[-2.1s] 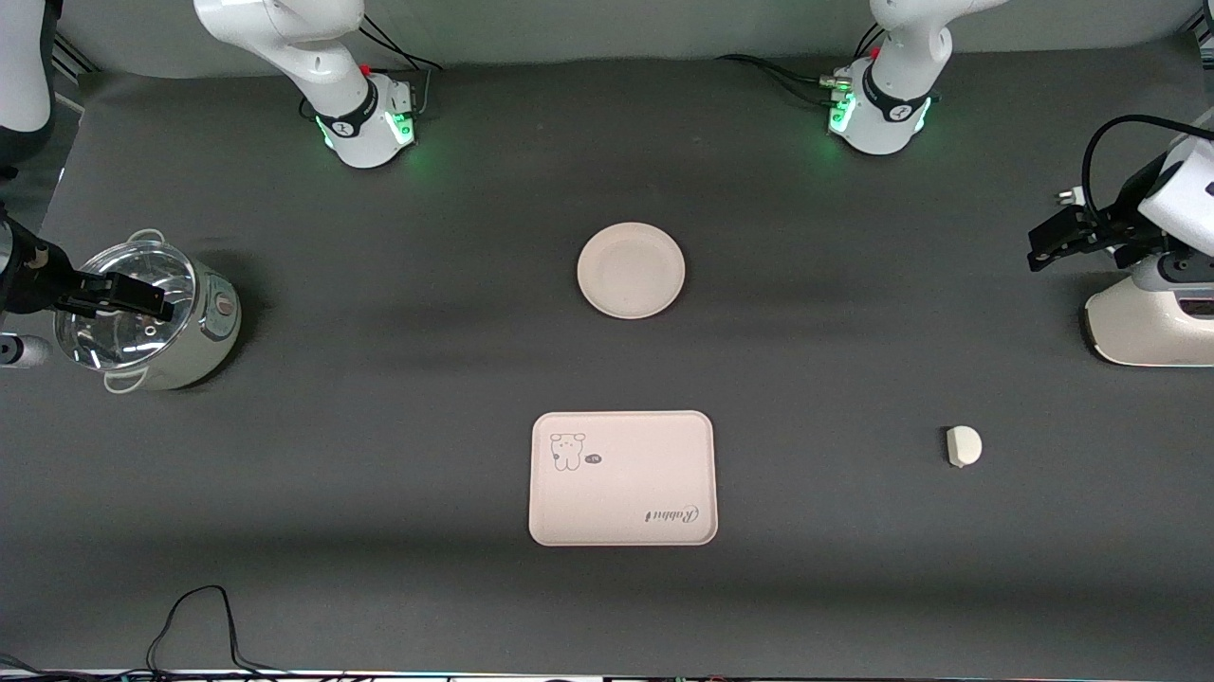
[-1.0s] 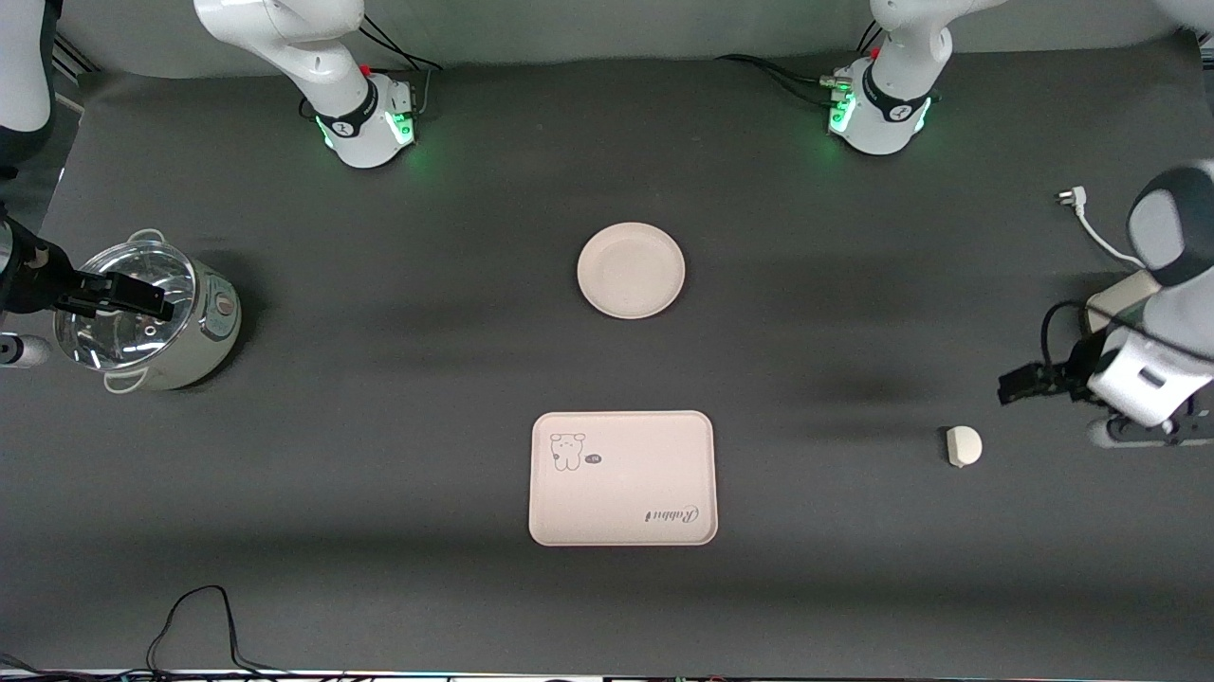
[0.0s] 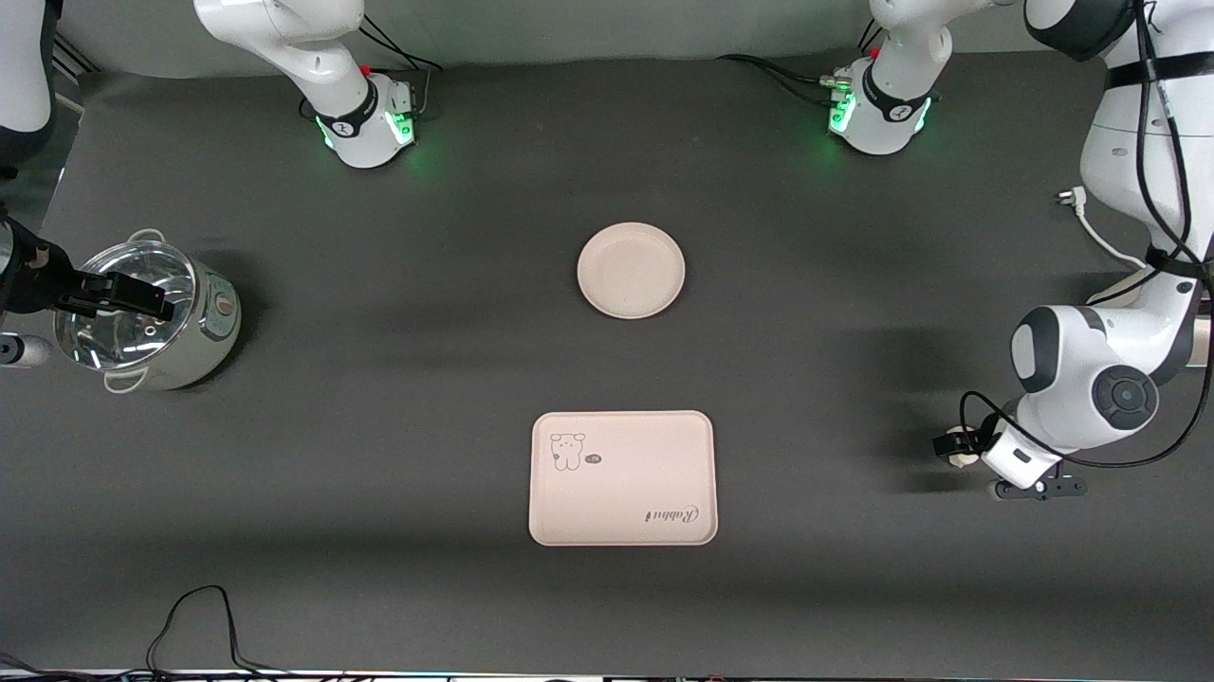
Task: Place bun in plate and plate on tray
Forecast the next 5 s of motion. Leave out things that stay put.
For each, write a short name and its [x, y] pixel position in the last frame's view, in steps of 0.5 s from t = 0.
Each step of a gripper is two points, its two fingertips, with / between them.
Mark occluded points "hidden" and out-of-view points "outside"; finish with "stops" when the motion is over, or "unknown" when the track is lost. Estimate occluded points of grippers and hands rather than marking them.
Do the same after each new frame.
small white bun: [964, 445] [964, 445] [957, 447] hidden hidden hidden hidden hidden [658, 280] stops
robot's left gripper: [942, 451]/[993, 448] [930, 448]/[972, 444] [944, 445]/[955, 444] [896, 400]/[903, 401] [727, 302]/[733, 303] [632, 259]/[638, 259] [633, 278]/[637, 278] [630, 281]/[646, 279] [614, 283]/[661, 277] stops

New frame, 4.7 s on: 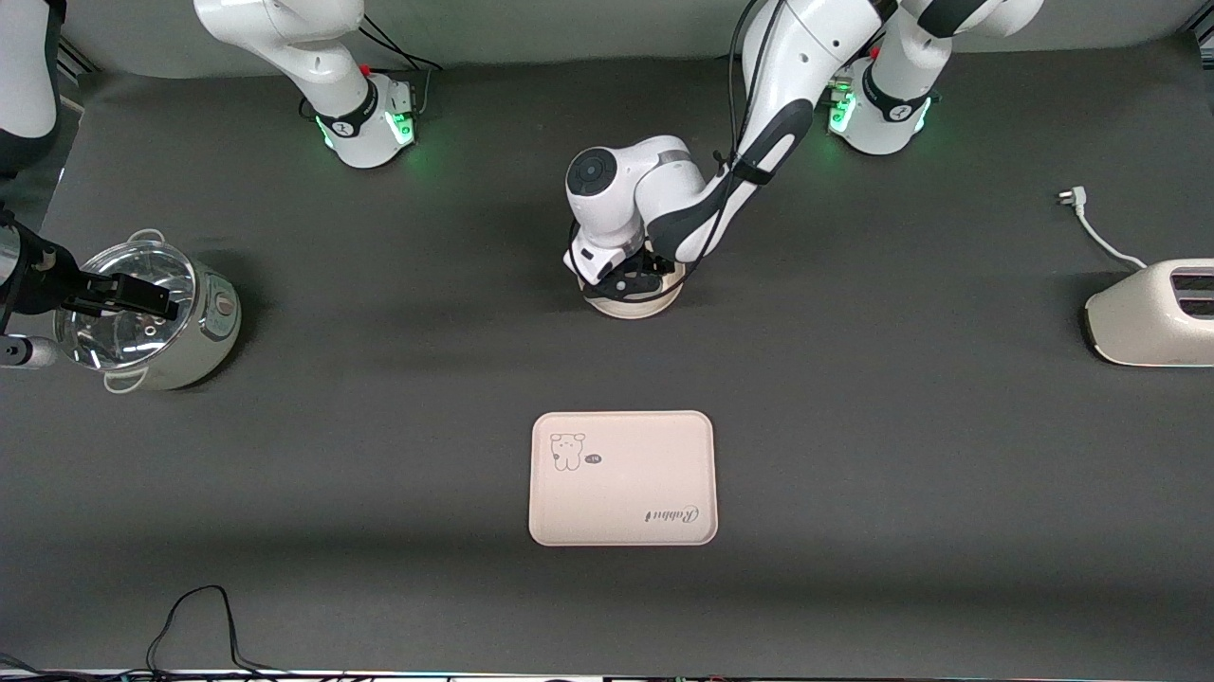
robot's left gripper: [610, 283]/[657, 278] [612, 302]/[663, 300] [735, 358]/[800, 345] [976, 322]/[1050, 313] [1026, 282]/[1105, 274] [1026, 266]/[1107, 261] [1026, 276]/[1108, 272] stops
robot's right gripper: [103, 309]/[172, 312] [103, 309]/[172, 312] [135, 302]/[202, 304] [356, 267]/[421, 271] [519, 188]/[583, 186] [543, 202]/[603, 199] [541, 259]/[590, 253] [551, 286]/[595, 281] [556, 287]/[598, 283] [570, 285]/[593, 282] [579, 284]/[584, 284]

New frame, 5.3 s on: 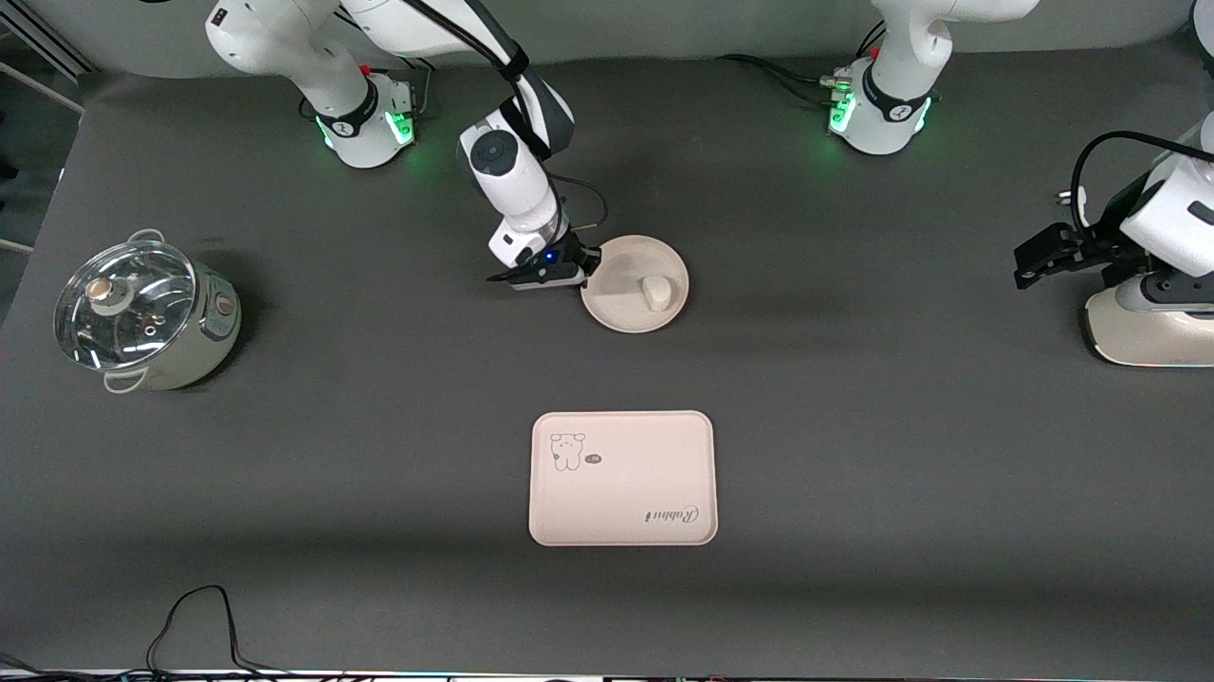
small white bun: [656, 292] [671, 277] [670, 262] [650, 367] [653, 451] [643, 484] stops
round beige plate: [634, 284] [647, 265] [643, 250] [623, 349] [627, 432] [617, 466] stops
robot's right gripper: [582, 285]/[584, 285] [591, 270]/[593, 269] [584, 252]/[586, 252] [557, 349]/[559, 349] [563, 443]/[566, 443] [555, 466]/[558, 466] [557, 467]/[561, 467] [544, 472]/[578, 473] [453, 413]/[511, 412] [223, 320]/[290, 318] [102, 300]/[172, 300]

